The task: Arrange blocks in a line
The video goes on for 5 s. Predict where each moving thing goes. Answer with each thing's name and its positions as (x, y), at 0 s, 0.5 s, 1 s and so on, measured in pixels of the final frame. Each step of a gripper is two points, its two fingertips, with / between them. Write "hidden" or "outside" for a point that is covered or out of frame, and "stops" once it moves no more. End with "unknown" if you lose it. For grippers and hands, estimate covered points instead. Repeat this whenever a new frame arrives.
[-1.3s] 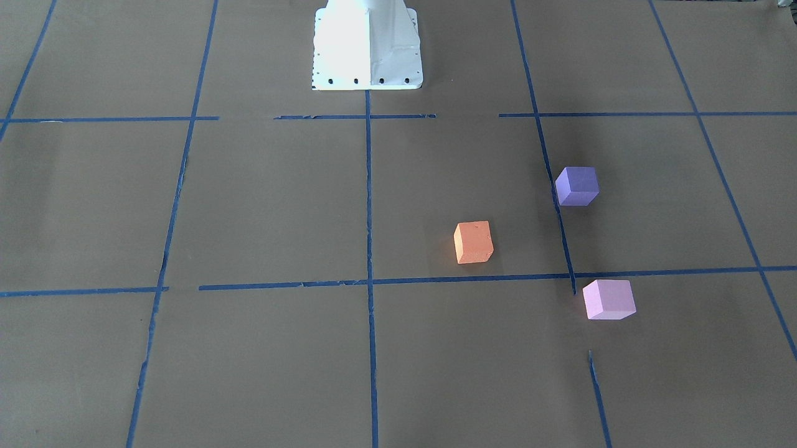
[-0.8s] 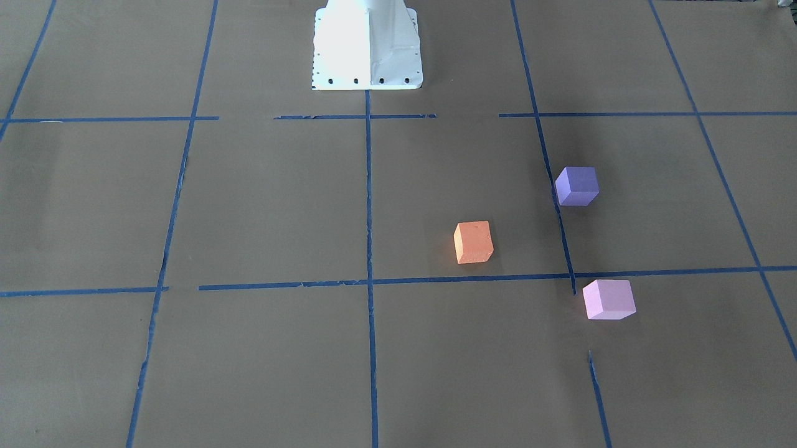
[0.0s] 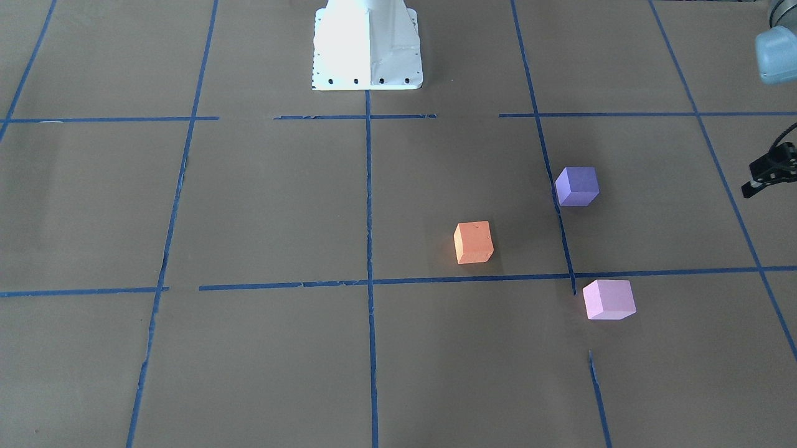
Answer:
orange block: (473, 243) (473, 243) (473, 243) (473, 243) (473, 243) (473, 243) (473, 243) (485, 241) (505, 237) (529, 234) (575, 235)
robot's left gripper: outside/(746, 194) (633, 219)/(584, 207) (540, 227)/(493, 214) (507, 230)/(462, 221) (492, 232)/(448, 232) (497, 235)/(454, 239) (499, 240)/(456, 244) (491, 244)/(452, 246) (483, 241)/(458, 242) (544, 234)/(517, 232) (610, 230)/(583, 229)

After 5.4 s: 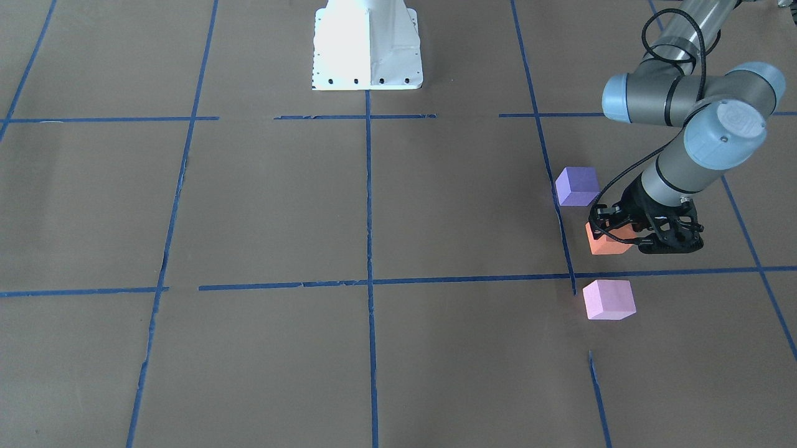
orange block: (608, 235) (602, 240) (598, 242) (595, 241) stops
robot's left gripper: (620, 237)/(595, 237) (615, 246)/(591, 246) (606, 245)/(582, 245) (604, 245)/(580, 244) (601, 244)/(578, 243) (600, 244)/(576, 243) (598, 244)/(574, 243) (609, 243)/(568, 241) (621, 235)/(576, 231) (656, 232)/(608, 229) (775, 231)/(721, 221)

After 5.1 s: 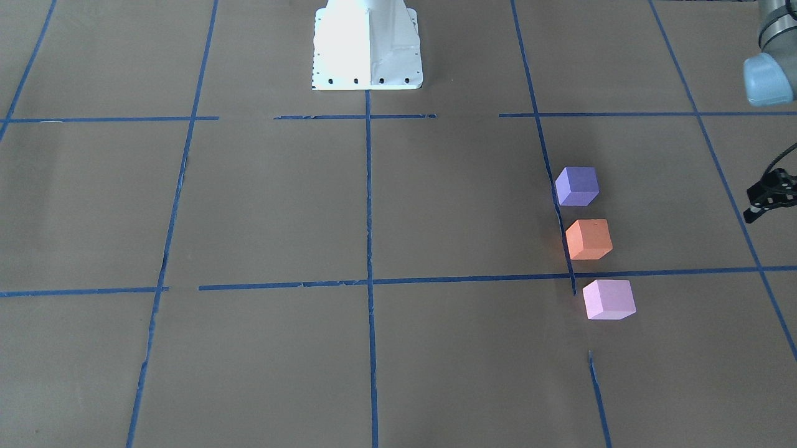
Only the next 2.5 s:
robot's left gripper: outside/(747, 220) outside outside outside stops

